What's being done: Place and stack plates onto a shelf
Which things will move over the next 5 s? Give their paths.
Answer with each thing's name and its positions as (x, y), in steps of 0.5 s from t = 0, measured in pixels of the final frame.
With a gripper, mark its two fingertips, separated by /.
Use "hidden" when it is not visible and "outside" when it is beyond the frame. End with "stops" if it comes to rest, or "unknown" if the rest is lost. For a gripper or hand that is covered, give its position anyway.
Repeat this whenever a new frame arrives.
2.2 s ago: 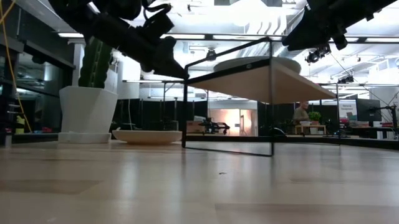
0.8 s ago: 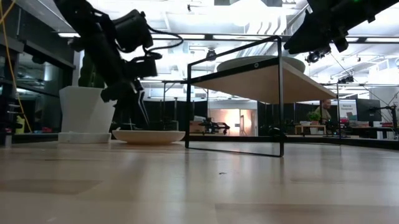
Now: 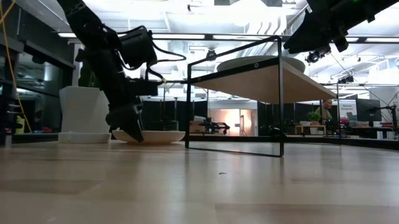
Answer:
beige plate: (148, 137) (145, 136) (126, 132) (133, 83) (157, 40) (201, 34) (223, 40) (254, 49) (259, 49) (262, 51) (262, 54)
robot's left gripper: (143, 133)/(142, 139) (142, 137)/(142, 137) (123, 130)/(123, 130) (125, 71)/(125, 71) (153, 32)/(153, 32) (194, 26)/(194, 26) (210, 35)/(210, 35) (237, 50)/(237, 50) (240, 49)/(239, 49) (240, 44)/(236, 49) (213, 6)/(211, 4)
robot's right gripper: (284, 47)/(288, 51) (284, 47)/(288, 51) (284, 47)/(288, 51) (283, 45)/(288, 49) (277, 30)/(281, 35) outside outside outside outside outside outside

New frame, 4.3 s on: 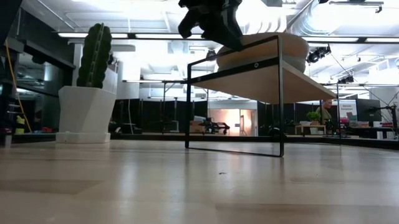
beige plate: (262, 49) (262, 53) (262, 57) (261, 60) stops
robot's left gripper: (243, 46)/(240, 49) (225, 26)/(224, 28) (188, 3)/(188, 3) (159, 8)/(159, 8) (159, 10)/(159, 10) outside outside outside (120, 5)/(120, 5) stops
robot's right gripper: outside outside outside (278, 16)/(283, 21) (272, 18)/(276, 23) (272, 18)/(276, 23) (272, 18)/(275, 23) (272, 18)/(275, 23) (272, 17)/(275, 23) (272, 17)/(275, 23) (288, 25)/(288, 25)

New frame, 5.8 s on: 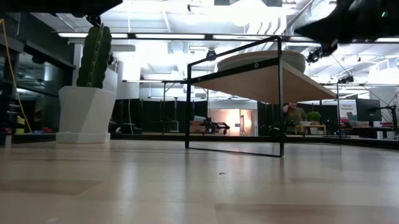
robot's left gripper: outside (123, 3)/(123, 3) (122, 2)/(122, 2) (122, 2)/(122, 2) (115, 25)/(115, 25) (107, 36)/(107, 36) (104, 46)/(104, 46) (103, 57)/(103, 57) stops
robot's right gripper: (294, 27)/(294, 27) (308, 42)/(308, 42) (315, 44)/(315, 44) (317, 55)/(317, 55) stops

